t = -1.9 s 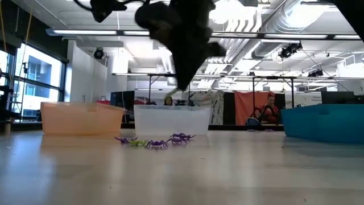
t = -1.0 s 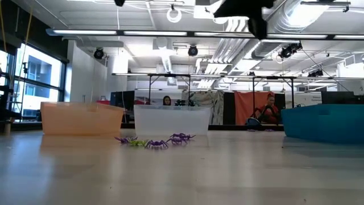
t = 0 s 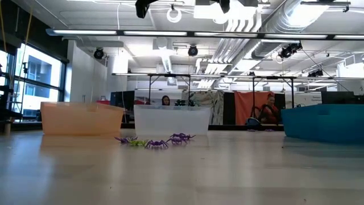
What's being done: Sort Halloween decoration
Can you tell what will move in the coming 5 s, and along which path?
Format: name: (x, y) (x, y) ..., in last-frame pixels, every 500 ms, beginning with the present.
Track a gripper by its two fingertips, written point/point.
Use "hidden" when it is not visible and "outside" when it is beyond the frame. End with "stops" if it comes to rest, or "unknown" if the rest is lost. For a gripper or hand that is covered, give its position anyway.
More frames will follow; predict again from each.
robot's left gripper: outside outside (176, 2)/(176, 1) (113, 51)/(113, 51) (91, 104)/(91, 104) (82, 115)/(83, 115) (81, 107)/(87, 105) (137, 14)/(136, 2) outside outside (119, 63)/(102, 53)
robot's right gripper: outside outside outside (209, 27)/(215, 33) (209, 32)/(216, 39) (208, 32)/(216, 39) (208, 32)/(216, 39) (199, 6)/(202, 21) (197, 3)/(200, 18) stops

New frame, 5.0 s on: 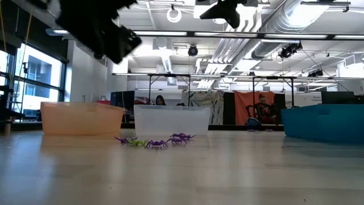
green toy spider: (138, 143) (138, 143) (138, 143) (130, 141) (126, 100) (122, 59) (118, 27) hidden hidden hidden hidden
purple toy spider: (126, 140) (126, 140) (126, 140) hidden hidden hidden (115, 140) stops
robot's left gripper: (119, 63)/(102, 53) (138, 126)/(117, 127) (134, 140)/(121, 141) (119, 142)/(118, 142) (138, 46)/(138, 46) (125, 19)/(125, 19) (113, 33)/(113, 33) (94, 92)/(94, 92) (89, 121)/(89, 121) (92, 121)/(94, 120) (113, 73)/(119, 65)
robot's right gripper: (198, 1)/(200, 17) (197, 8)/(201, 22) (194, 21)/(198, 34) (194, 21)/(198, 34) (192, 18)/(196, 31) (191, 17)/(195, 29) (189, 13)/(193, 26) (189, 13)/(193, 26) (189, 13)/(193, 26) (189, 13)/(193, 26) (185, 7)/(189, 21)

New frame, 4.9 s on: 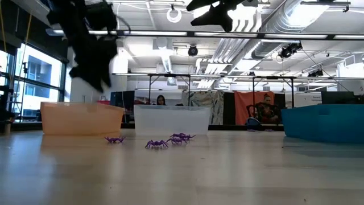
robot's left gripper: (102, 93)/(109, 88) outside outside outside outside outside outside outside outside outside outside
robot's right gripper: (187, 10)/(191, 24) (183, 2)/(188, 18) (334, 74)/(341, 88) outside outside outside outside outside outside outside outside

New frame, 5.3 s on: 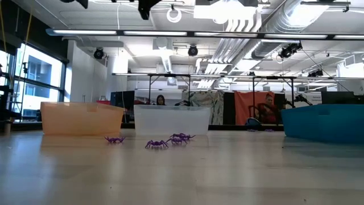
green toy spider: hidden hidden hidden hidden (119, 65) (105, 97) hidden hidden hidden hidden hidden
robot's left gripper: outside outside outside (160, 3)/(160, 3) (112, 69)/(112, 69) (100, 107)/(100, 107) (94, 127)/(94, 127) (99, 118)/(98, 118) (111, 80)/(113, 73) (119, 16)/(118, 1) (118, 6)/outside
robot's right gripper: outside outside outside outside (211, 15)/(215, 26) (204, 30)/(209, 40) (203, 32)/(209, 43) (203, 32)/(208, 43) (202, 31)/(207, 41) (203, 18)/(205, 32) outside/(214, 14)

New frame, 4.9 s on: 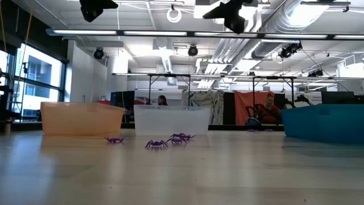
robot's left gripper: (117, 7)/outside (121, 9)/outside (121, 9)/outside (121, 9)/outside (125, 6)/outside stops
robot's right gripper: outside/(203, 18) outside outside outside outside outside outside outside outside outside outside

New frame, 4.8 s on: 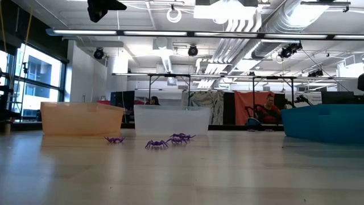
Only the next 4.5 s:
green toy spider: hidden hidden hidden hidden (266, 48) (205, 11) hidden hidden hidden (179, 3)
robot's left gripper: (126, 8)/outside (126, 8)/outside (126, 8)/outside (126, 8)/outside (127, 8)/outside (149, 6)/outside outside (184, 3)/outside outside outside
robot's right gripper: outside outside outside outside (269, 59)/(269, 59) (197, 14)/(197, 14) outside (185, 1)/(185, 1) (186, 1)/(186, 1) (182, 8)/(182, 8)

